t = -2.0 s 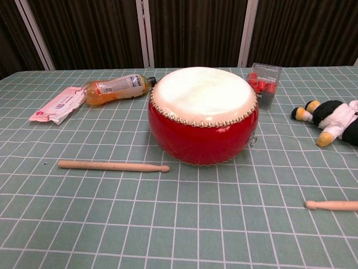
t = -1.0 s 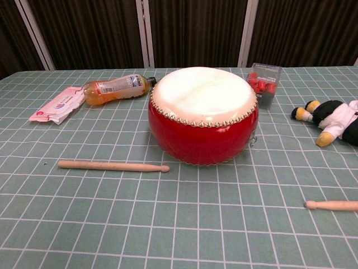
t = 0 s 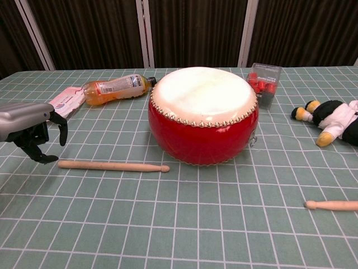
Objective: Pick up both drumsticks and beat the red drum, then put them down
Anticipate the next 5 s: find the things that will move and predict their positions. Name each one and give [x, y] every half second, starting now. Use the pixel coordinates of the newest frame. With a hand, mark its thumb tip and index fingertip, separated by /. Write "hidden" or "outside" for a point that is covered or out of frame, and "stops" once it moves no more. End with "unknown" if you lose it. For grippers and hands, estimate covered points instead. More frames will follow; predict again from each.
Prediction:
wooden drumstick: [114, 166] [114, 166] [116, 165] [97, 130] [67, 93] [46, 76] [42, 74] [42, 73] [42, 71] [41, 69] [45, 52]
wooden drumstick: [333, 206] [333, 206] [333, 206] [333, 206] [333, 206] [333, 206] [333, 206] [333, 206] [333, 204] [325, 191] [328, 122]
left robot hand: [58, 158]/[63, 145] [76, 166]/[80, 155] [87, 169]/[89, 160] [64, 135]/[66, 126] outside outside outside outside outside outside outside

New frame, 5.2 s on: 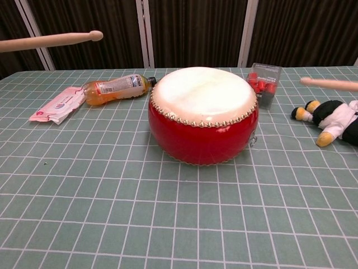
wooden drumstick: [48, 41] [63, 22] [85, 35] [101, 27] [104, 15] [98, 15] [100, 21] [133, 12] [162, 50] [153, 65] [163, 34]
wooden drumstick: [332, 84] [323, 41] [309, 59] [299, 67] [286, 39] [276, 58] [305, 79] [321, 6] [330, 6] [335, 6] [323, 7]
left robot hand: outside [20, 26]/[21, 15] [51, 38]/[51, 28] [68, 33]/[68, 22] [70, 23]/[71, 12] [65, 23]/[65, 12] [66, 29]/[66, 18] [96, 20]/[97, 9] [130, 57]/[133, 45] [121, 76]/[127, 64] [130, 42]/[133, 29]
right robot hand: outside outside outside [342, 78]/[348, 65] [326, 55]/[332, 41] [316, 73]/[319, 59] [338, 108]/[339, 97] outside outside outside outside

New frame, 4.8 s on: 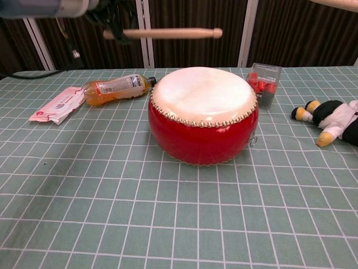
wooden drumstick: [163, 34] hidden hidden hidden hidden [184, 18] [151, 86] [152, 35] [101, 52] [85, 101] [104, 147]
wooden drumstick: [337, 4] [303, 11] [287, 87] [305, 46] [321, 21] [329, 15] [330, 23] [334, 26] [335, 59] [339, 143] [334, 184]
left robot hand: [130, 42]/[133, 29] outside outside outside outside [146, 31]/[151, 18] [118, 100]/[126, 87] [118, 42]/[122, 28] [67, 62]/[70, 48] [51, 107]/[54, 95] [69, 149]/[72, 139]

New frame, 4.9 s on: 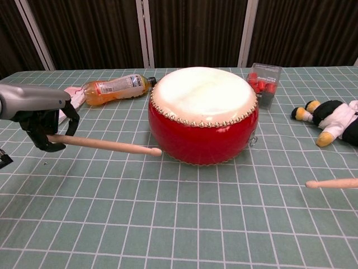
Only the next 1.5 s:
wooden drumstick: [101, 144] [120, 161] [121, 177] [121, 177]
wooden drumstick: [335, 183] [332, 186] [331, 179] [330, 176]
left robot hand: [65, 146]/[68, 136] [83, 161]/[87, 151] [72, 179]/[96, 145] [36, 155]/[62, 99]

